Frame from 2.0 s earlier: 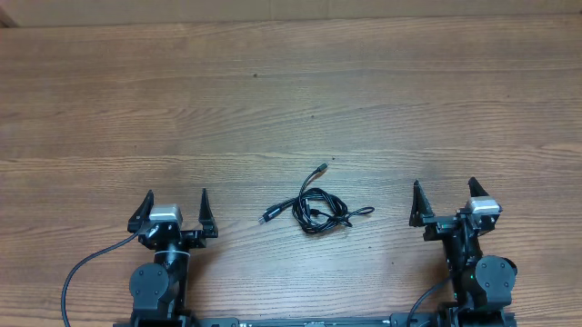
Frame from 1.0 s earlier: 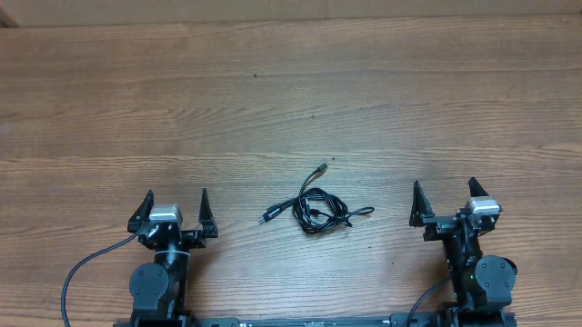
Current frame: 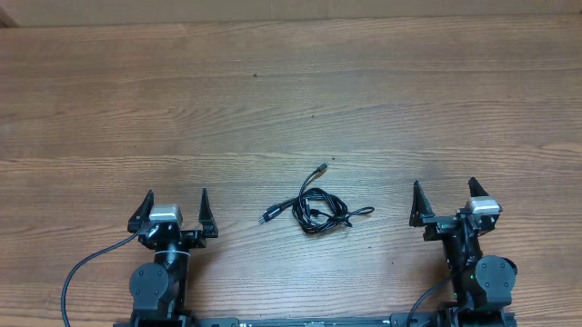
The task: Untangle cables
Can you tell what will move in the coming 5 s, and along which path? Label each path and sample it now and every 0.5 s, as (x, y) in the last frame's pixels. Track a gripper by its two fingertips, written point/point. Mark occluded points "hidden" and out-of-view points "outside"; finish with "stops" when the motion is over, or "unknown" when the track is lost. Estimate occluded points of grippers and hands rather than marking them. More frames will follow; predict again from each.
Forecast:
robot's left gripper: (154, 192)/(203, 191) (154, 192)/(203, 191) (154, 192)/(203, 191) (154, 192)/(203, 191) (154, 194)/(204, 193) (153, 197)/(202, 195) (157, 189)/(205, 188) (167, 181)/(213, 180) (174, 179)/(219, 179) (177, 179)/(221, 180) (183, 178)/(226, 182)

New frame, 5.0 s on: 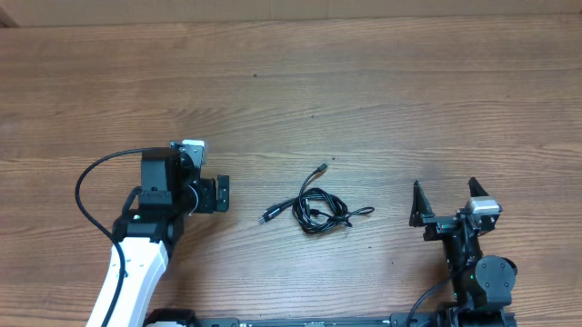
robot's left gripper: (183, 178)/(226, 182) (183, 178)/(226, 182) (187, 178)/(230, 182) (188, 176)/(230, 181) (188, 174)/(231, 179) (188, 172)/(230, 171) stops

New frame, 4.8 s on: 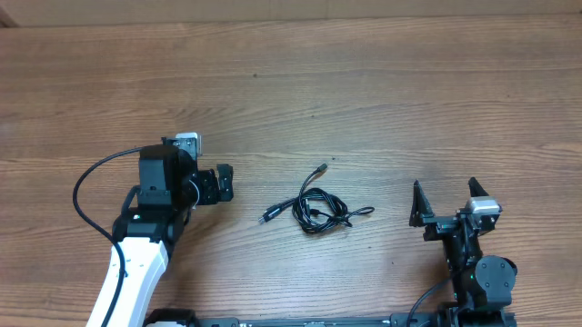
robot's left gripper: (188, 172)/(230, 170) (188, 172)/(230, 170) (188, 172)/(230, 170) (192, 168)/(234, 166) (183, 144)/(228, 143) (218, 142)/(265, 150) (249, 162)/(294, 175) (266, 192)/(308, 192) (276, 215)/(318, 213) (282, 214)/(307, 212) (293, 214)/(312, 213)

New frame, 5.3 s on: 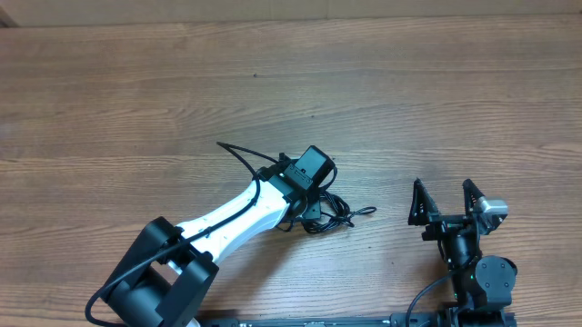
black cable bundle: (320, 207) (321, 208) (317, 184) (307, 155) (308, 145) (313, 134) (315, 134) (316, 135) (318, 136) (323, 139) (336, 139)
robot's left gripper: (293, 210)/(306, 209) (301, 209)/(302, 209) (295, 186)/(295, 186) (281, 153)/(281, 153) (290, 137)/(290, 137) (308, 112)/(308, 112) (313, 119)/(313, 119) (308, 132)/(308, 132) (292, 129)/(292, 129) (307, 125)/(307, 125) (330, 127)/(331, 127)
robot's right gripper: (419, 182)/(464, 181) (419, 182)/(464, 181) (417, 182)/(459, 180) (418, 191)/(459, 189) (386, 189)/(423, 184) (362, 197)/(379, 185) (355, 201)/(368, 182) (354, 193)/(369, 175) (357, 187)/(370, 171) (359, 177)/(372, 160) (342, 184)/(356, 166)

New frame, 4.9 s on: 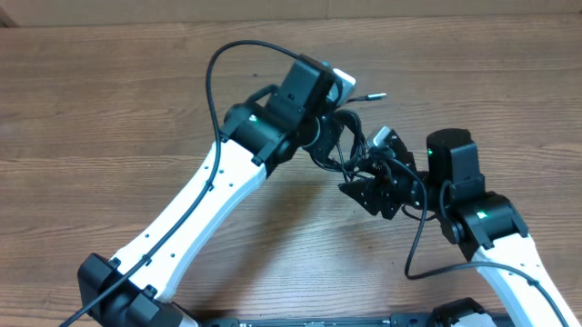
black cable bundle: (336, 139) (336, 139) (337, 140) (335, 141) (314, 141) (328, 150) (335, 149) (339, 147) (338, 152) (329, 148) (341, 130)
robot's left gripper: (327, 125)/(327, 125) (328, 129)/(328, 129) (333, 132)/(333, 132) (317, 134)/(318, 134) (298, 131)/(298, 131) (317, 142)/(317, 142) (326, 141)/(326, 141) (327, 141)/(327, 141) (326, 143)/(326, 143) (318, 138)/(318, 138) (327, 120)/(328, 120)
robot's right gripper: (343, 186)/(357, 167) (348, 174)/(350, 171) (351, 168)/(351, 168) (376, 155)/(376, 155) (385, 149)/(394, 148) (348, 176)/(362, 162) (347, 186)/(353, 177) (364, 169)/(364, 169) (408, 159)/(408, 159) (361, 155)/(368, 153) (339, 165)/(346, 159)

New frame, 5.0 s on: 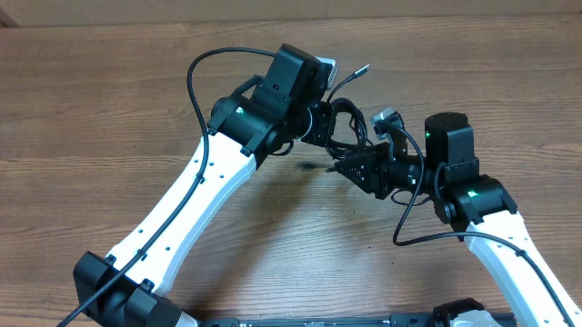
black cable bundle: (341, 130) (328, 135) (315, 141) (305, 152) (298, 162) (308, 174) (306, 174) (311, 178) (316, 181) (321, 181) (338, 171)
robot's left gripper: (327, 120)/(328, 120) (331, 116)/(331, 117) (299, 122)/(299, 122) (288, 136)/(288, 137) (287, 144)/(287, 144) (298, 154)/(298, 155) (297, 154)/(297, 154) (301, 153)/(301, 153) (318, 160)/(318, 160) (315, 150)/(324, 169) (299, 143)/(325, 171)
robot's right gripper: (339, 165)/(346, 159) (345, 169)/(354, 164) (368, 158)/(379, 157) (359, 159)/(374, 156) (344, 164)/(359, 157) (345, 168)/(362, 160) (335, 174)/(347, 162) (331, 172)/(341, 159) (337, 164)/(338, 163) (341, 162)/(341, 162) (360, 151)/(360, 151)

